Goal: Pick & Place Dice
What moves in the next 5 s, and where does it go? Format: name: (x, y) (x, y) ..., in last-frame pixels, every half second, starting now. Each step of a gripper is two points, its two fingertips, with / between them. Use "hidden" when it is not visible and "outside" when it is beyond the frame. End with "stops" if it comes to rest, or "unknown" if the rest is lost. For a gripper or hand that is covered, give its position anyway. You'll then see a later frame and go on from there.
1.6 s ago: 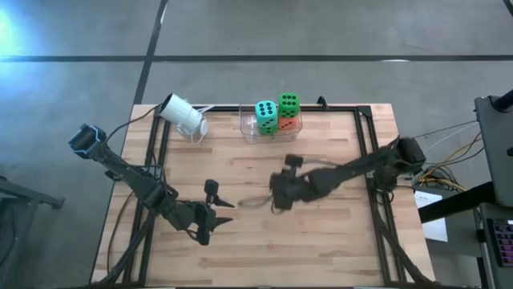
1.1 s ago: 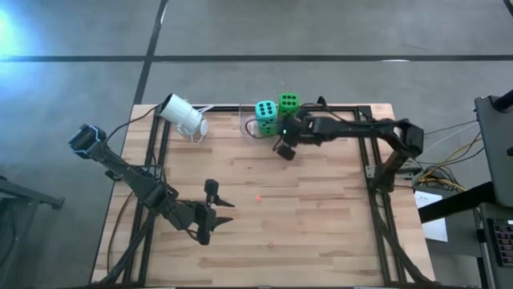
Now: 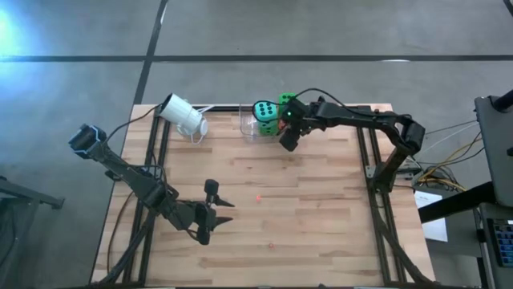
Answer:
robot's left gripper: (235, 207)/(233, 218) (235, 207)/(233, 218) (235, 206)/(233, 218) (238, 195)/(237, 206) stops
robot's right gripper: (287, 135)/(292, 130) (290, 137)/(294, 131) (288, 138)/(291, 133) (284, 181)/(285, 173) (280, 210)/(280, 202) (282, 217)/(282, 210) (270, 240)/(269, 233) (271, 254)/(270, 248) (274, 251)/(272, 246) (273, 249)/(271, 244) (271, 248)/(268, 243)

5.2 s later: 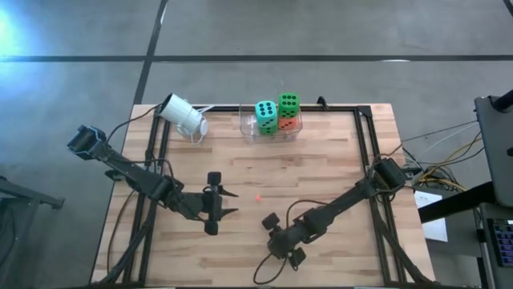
robot's left gripper: (239, 197)/(238, 209) (239, 197)/(238, 209) (239, 197)/(238, 209) (239, 197)/(238, 209) (239, 197)/(238, 209) (239, 197)/(238, 209) (239, 197)/(238, 209) (239, 197)/(238, 208) (239, 197)/(238, 208) (240, 192)/(240, 203) (251, 199)/(248, 209)
robot's right gripper: (271, 248)/(268, 243) (271, 249)/(267, 245) (270, 248)/(267, 244) (271, 248)/(268, 244) (270, 246)/(268, 244) (272, 197)/(272, 195) (287, 133)/(288, 131) (290, 128)/(291, 125) (292, 131)/(296, 125) (293, 145)/(296, 138) (294, 188)/(294, 181)

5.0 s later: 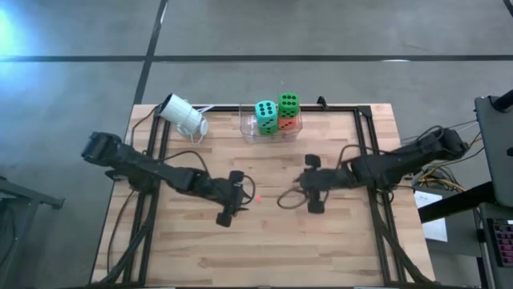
small orange die: (258, 197) (258, 197) (258, 197) (257, 198) hidden hidden hidden hidden hidden hidden (249, 139)
robot's left gripper: (251, 199)/(248, 209) (262, 198)/(258, 206) (261, 195)/(258, 202) (260, 195)/(257, 202) (259, 198)/(258, 200) (262, 169)/(262, 171) (253, 129)/(254, 130) (252, 125)/(256, 132) (249, 126)/(254, 136) (249, 126)/(253, 135) (247, 129)/(247, 130)
robot's right gripper: (294, 188)/(294, 181) (294, 202)/(293, 195) (293, 202)/(292, 195) (293, 202)/(292, 195) (293, 202)/(292, 195) (293, 202)/(292, 195) (292, 202)/(290, 195) (291, 202)/(290, 195) (291, 202)/(290, 195) (291, 201)/(290, 195) (298, 179)/(298, 177)

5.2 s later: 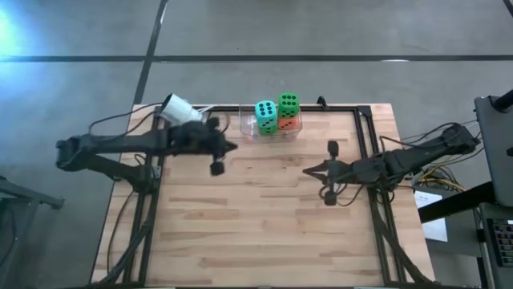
robot's left gripper: (238, 145)/(238, 146) (214, 167)/(214, 168) (200, 165)/(200, 166) (195, 165)/(195, 166) (201, 169)/(201, 170) stops
robot's right gripper: (303, 172)/(303, 172) (314, 175)/(314, 175) (331, 171)/(331, 171) (341, 167)/(341, 167) (332, 175)/(332, 175) (327, 179)/(327, 179) (324, 180)/(324, 180) stops

